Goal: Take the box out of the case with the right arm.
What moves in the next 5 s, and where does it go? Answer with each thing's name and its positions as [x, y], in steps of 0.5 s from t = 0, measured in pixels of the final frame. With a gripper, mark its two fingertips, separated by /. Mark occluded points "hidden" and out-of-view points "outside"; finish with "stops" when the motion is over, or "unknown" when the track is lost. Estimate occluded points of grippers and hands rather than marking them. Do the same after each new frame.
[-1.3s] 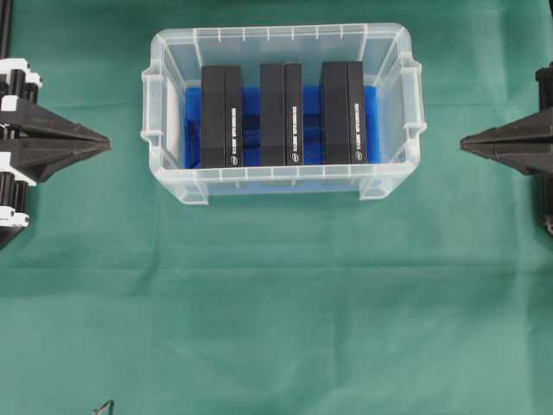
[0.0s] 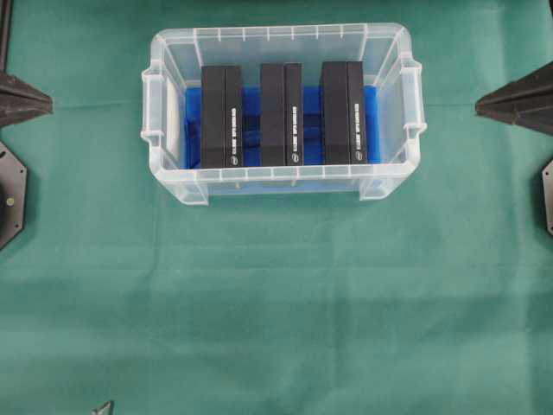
robot's left gripper: [35, 99]/[34, 107] [26, 131]/[26, 138] [1, 153]/[1, 159] outside outside outside outside outside outside outside outside
robot's right gripper: [483, 117]/[483, 114] [515, 150]/[515, 148] outside [550, 155]/[551, 154] outside [545, 84]/[548, 83] [540, 74]/[543, 74] [522, 75]/outside [506, 72]/outside [506, 71]/outside [478, 76]/[549, 71]

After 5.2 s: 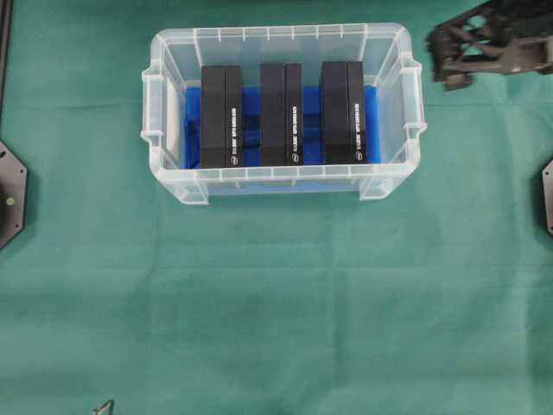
robot's right gripper: [446, 74]/[516, 70] [348, 71]/[416, 67] [263, 79]/[332, 73] [234, 88]/[302, 82] [234, 88]/[302, 83] [237, 89]/[304, 83] [237, 89]/[305, 83] [240, 90]/[308, 85] [239, 93]/[306, 87] [248, 110]/[311, 105] [253, 119]/[313, 115]

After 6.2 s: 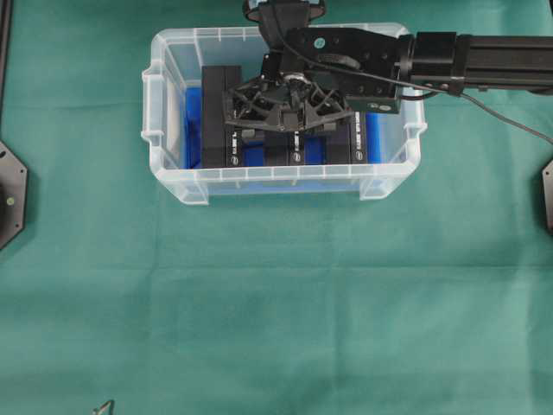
black camera box: [283, 116] [283, 116] [286, 98] [285, 79] [289, 76] [291, 75] [292, 75] [292, 75] [292, 73] [292, 79] [292, 127]
robot's right gripper: [261, 131]/[302, 133] [261, 131]/[303, 132] [258, 98]/[305, 100] [255, 69]/[307, 70] [258, 64]/[312, 65] [258, 64]/[312, 65] [260, 64]/[314, 65] [261, 63]/[314, 64] [261, 62]/[315, 62] [261, 63]/[315, 64] [257, 113]/[312, 110]

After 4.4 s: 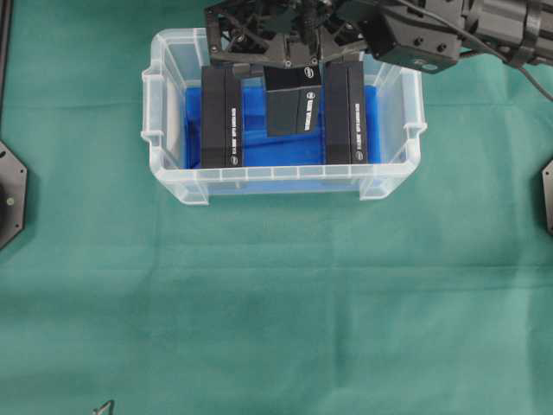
black camera box: [292, 73] [293, 97] [294, 203] [301, 273] [294, 272] [288, 272] stops
robot's right gripper: [261, 62]/[315, 63] [260, 89]/[314, 87] [256, 191]/[312, 187] [275, 252]/[333, 250] [267, 249]/[320, 252] [267, 265]/[312, 269] [267, 267]/[310, 272] [258, 267]/[316, 273] [263, 259]/[323, 266] [268, 242]/[336, 251] [315, 239]/[386, 245]

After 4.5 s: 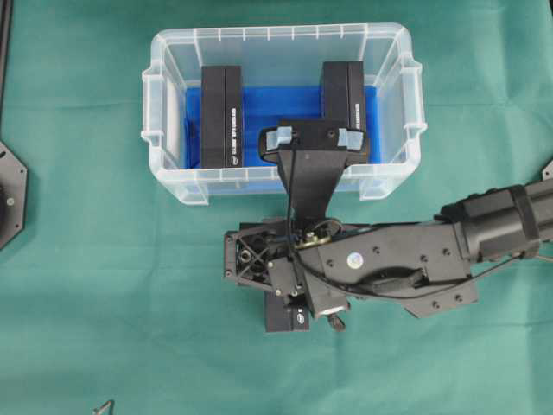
robot's right gripper: [268, 242]/[336, 251] [314, 239]/[385, 245] [419, 228]/[490, 231] [474, 215]/[543, 221] [467, 140]/[534, 145] [469, 80]/[534, 86] [468, 82]/[534, 87] [447, 80]/[512, 86] [357, 77]/[422, 80] [246, 77]/[310, 79] [189, 94]/[252, 93]

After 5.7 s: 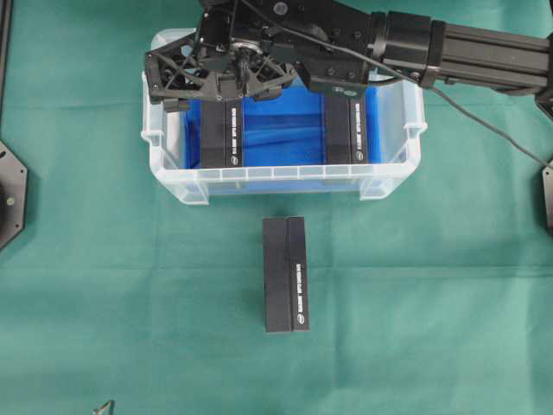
robot's right gripper: [174, 95]/[237, 95] [179, 95]/[244, 95] [179, 92]/[243, 95] [179, 95]/[243, 98] [182, 98]/[246, 100] [186, 106]/[248, 108] [191, 112]/[249, 114] [192, 119]/[248, 121] [204, 120]/[247, 124] [201, 118]/[244, 122] [198, 96]/[246, 100]

